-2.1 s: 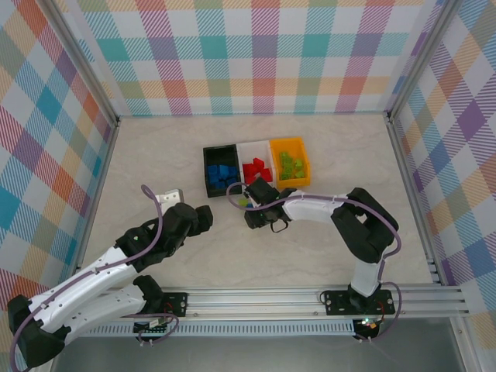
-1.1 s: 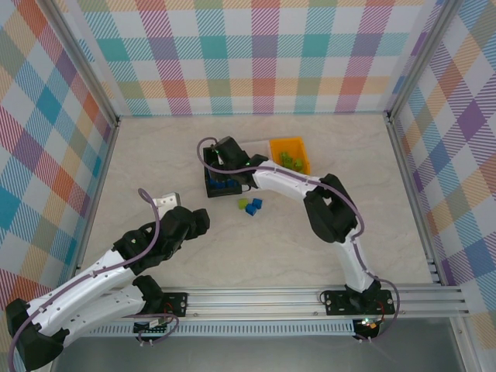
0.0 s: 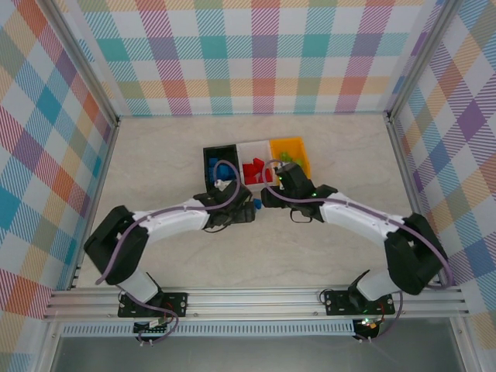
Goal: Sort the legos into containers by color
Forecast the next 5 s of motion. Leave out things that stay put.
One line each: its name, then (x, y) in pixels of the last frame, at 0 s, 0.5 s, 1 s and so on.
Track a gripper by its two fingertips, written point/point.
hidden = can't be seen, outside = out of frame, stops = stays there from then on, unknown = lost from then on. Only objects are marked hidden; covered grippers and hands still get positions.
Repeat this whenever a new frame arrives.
robot's left gripper: (222, 213)/(247, 211) (241, 204)/(259, 203) (235, 210)/(245, 210) (229, 219)/(239, 219) (230, 217)/(237, 217) (219, 167)/(225, 166) (218, 156)/(224, 155) (216, 149)/(224, 148) (214, 151)/(225, 151) (210, 180)/(238, 175) (190, 215)/(216, 206)
robot's right gripper: (266, 195)/(283, 193) (281, 193)/(299, 192) (283, 192)/(301, 192) (284, 191)/(301, 191) (283, 191)/(301, 191) (284, 190)/(301, 190) (283, 191)/(301, 191) (284, 190)/(301, 190) (279, 194)/(297, 193) (262, 203)/(278, 201) (257, 199)/(268, 197)

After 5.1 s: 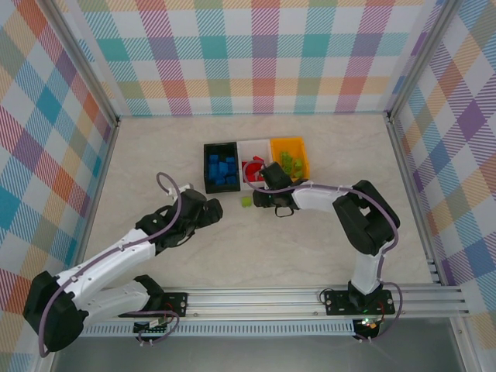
green lego brick: (246, 202) (246, 202) (246, 202) (246, 202) hidden hidden hidden hidden hidden (282, 166) (282, 166)
robot's left gripper: (188, 216)/(214, 207) (178, 220)/(205, 210) (174, 224)/(201, 213) (174, 224)/(201, 213) (174, 224)/(201, 213) (174, 224)/(201, 214) (176, 223)/(203, 213) (176, 223)/(203, 213) (174, 202)/(201, 192) (142, 186)/(169, 178) (149, 188)/(176, 183)
robot's right gripper: (257, 199)/(266, 197) (246, 188)/(252, 187) (214, 162)/(226, 160) (231, 178)/(249, 174) (237, 205)/(254, 200) (243, 201)/(250, 199) (278, 170)/(287, 169) (273, 157)/(289, 157) (281, 162)/(307, 163) (295, 170)/(321, 174) (302, 169)/(329, 172)

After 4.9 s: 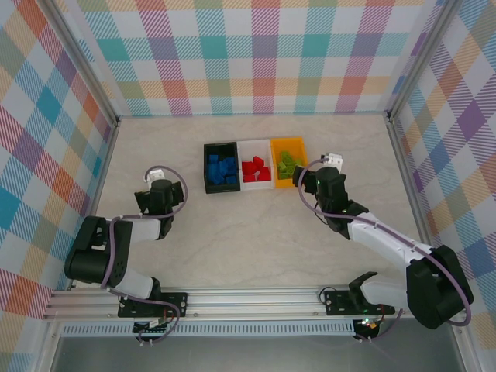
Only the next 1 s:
robot's right gripper: (301, 168)/(328, 172) (321, 174)/(350, 174) (329, 183)/(356, 184)

